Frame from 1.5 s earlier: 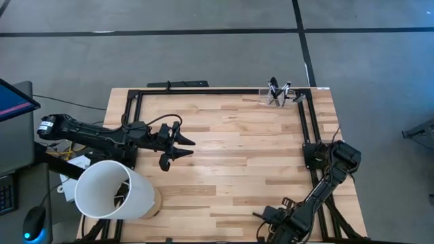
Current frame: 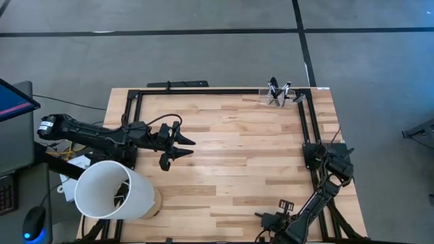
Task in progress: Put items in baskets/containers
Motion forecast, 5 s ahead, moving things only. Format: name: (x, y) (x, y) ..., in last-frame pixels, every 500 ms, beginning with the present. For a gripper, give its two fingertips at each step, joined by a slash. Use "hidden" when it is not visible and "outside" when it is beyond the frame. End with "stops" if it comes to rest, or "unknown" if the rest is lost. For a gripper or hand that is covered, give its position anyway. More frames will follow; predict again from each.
black-handled metal ratchet wrench: (265, 218) (255, 204) (246, 190) (236, 176) (234, 170) (232, 164) (230, 159) (230, 156) (227, 163) (212, 158) (200, 153)
robot's left gripper: (196, 144)/(194, 152) (196, 144)/(194, 152) (207, 147)/(205, 153) (221, 161)/(219, 166) (227, 167)/(225, 172) (228, 166)/(226, 171) (227, 167)/(227, 168) (228, 160)/(228, 161) (231, 166)/(230, 168) (225, 166)/(224, 167) (204, 155)/(203, 157)
robot's right gripper: (278, 222)/(278, 221) (270, 204)/(270, 203) (262, 186)/(262, 184) (248, 171)/(247, 169) (242, 162)/(241, 161) (236, 155)/(235, 154) (235, 158)/(234, 157) (232, 172)/(233, 168) (239, 186)/(244, 179) (239, 181)/(247, 172) (208, 182)/(210, 172)

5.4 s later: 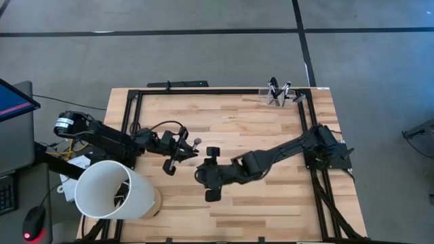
black-handled metal ratchet wrench: (192, 149) (194, 143) (201, 140) (207, 145) (208, 148) stops
robot's left gripper: (199, 153)/(198, 155) (200, 146)/(199, 148) (203, 142)/(203, 144) (213, 147)/(213, 150) (213, 150)/(213, 152) stops
robot's right gripper: (197, 177)/(197, 168) (215, 165)/(214, 160) (218, 148)/(218, 141) (218, 149)/(217, 138) (217, 148)/(217, 137) (209, 148)/(209, 138) (209, 147)/(209, 141) (209, 145)/(209, 143) stops

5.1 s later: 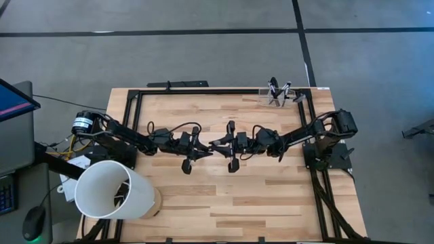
black-handled metal ratchet wrench: (211, 148) (220, 150) (222, 150) (221, 151) (223, 153) (224, 153) (229, 153) (230, 153) (230, 153) (232, 151) (233, 149)
robot's left gripper: (214, 152)/(213, 153) (214, 147)/(214, 151) (214, 145)/(213, 149) (197, 134)/(196, 138) (184, 130)/(183, 134) stops
robot's right gripper: (209, 147)/(209, 145) (209, 145)/(209, 144) (222, 138)/(223, 137) (219, 146)/(220, 143) (215, 146)/(216, 144) (215, 148)/(217, 146) (221, 149)/(222, 146) (222, 150)/(225, 145) (223, 150)/(226, 145) (227, 148)/(227, 147) (224, 146)/(225, 145)

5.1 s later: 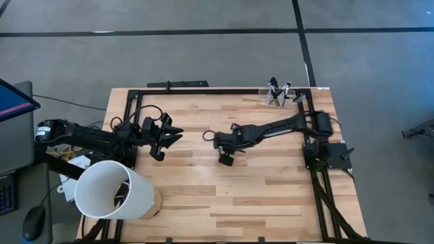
black-handled metal ratchet wrench: (233, 148) (257, 123) (285, 98) (293, 92) (291, 91) (289, 91) (291, 89) (290, 89) (288, 90) (287, 92) (286, 94)
robot's right gripper: (225, 146)/(226, 145) (250, 113)/(251, 112) (282, 88)/(284, 87) (290, 84)/(292, 84) (288, 83)/(290, 83) (287, 85)/(289, 85) (292, 81)/(294, 81) (288, 82)/(290, 82) (287, 83)/(289, 84) (285, 86)/(288, 87) (280, 88)/(286, 88)

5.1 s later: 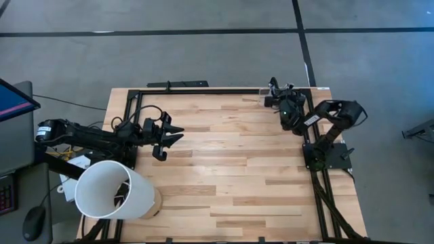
robot's left gripper: (184, 130)/(184, 135) (185, 130)/(184, 135) (185, 127)/(185, 132) (186, 127)/(186, 132) (187, 130)/(187, 130) (184, 129)/(184, 129) (173, 134)/(173, 134) (171, 135)/(171, 135) (168, 138)/(168, 138) (169, 143)/(169, 143) (170, 139)/(170, 139)
robot's right gripper: (278, 88)/(286, 88) (264, 92)/(271, 89) (243, 128)/(244, 123) (255, 122)/(255, 122) (258, 131)/(258, 131) (267, 132)/(267, 132) (273, 133)/(273, 133) (275, 135)/(275, 135) (272, 137)/(272, 137) stops

